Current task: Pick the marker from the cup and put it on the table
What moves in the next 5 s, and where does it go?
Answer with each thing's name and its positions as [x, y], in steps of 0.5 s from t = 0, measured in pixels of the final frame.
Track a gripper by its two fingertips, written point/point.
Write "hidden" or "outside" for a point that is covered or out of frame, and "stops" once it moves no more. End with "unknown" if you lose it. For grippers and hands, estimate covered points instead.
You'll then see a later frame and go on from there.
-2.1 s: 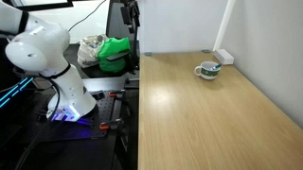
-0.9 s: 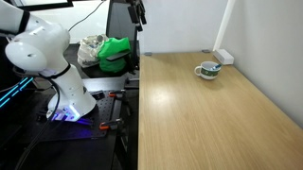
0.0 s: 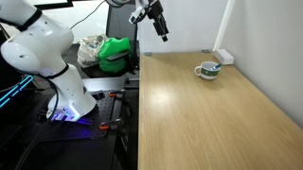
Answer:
gripper: [166, 40]/[167, 33] [177, 41]/[176, 34] [186, 42]/[184, 36] [193, 45]/[190, 39] [193, 46]/[191, 39] [196, 52]/[193, 45] [201, 57]/[198, 49] [204, 59]/[202, 52] [207, 60]/[205, 52] [209, 64]/[208, 57] [209, 66]/[208, 59]

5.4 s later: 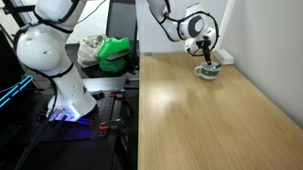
green and white marker: [213, 70] [213, 70] [213, 70] [213, 70] [213, 69] [214, 65] [216, 61] [219, 56] [223, 52] [224, 56] [216, 62]
gripper: [210, 64]/[209, 58] [211, 67]/[209, 61] [212, 69]/[210, 64] [212, 70]/[210, 65] [213, 70]/[212, 68] [214, 67]/[213, 65] [217, 61]/[216, 60] [220, 56]/[219, 55] [224, 51]/[224, 50] [226, 55]/[226, 54] [216, 64]/[217, 63]

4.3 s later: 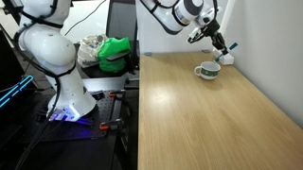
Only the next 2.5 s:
green and white marker: [226, 53] [220, 61] [208, 65] [198, 68] [194, 82] [192, 96]
gripper: [226, 53]/[226, 51] [220, 62]/[221, 60] [207, 67]/[208, 65] [198, 69]/[200, 67] [197, 69]/[199, 67] [192, 69]/[199, 61]

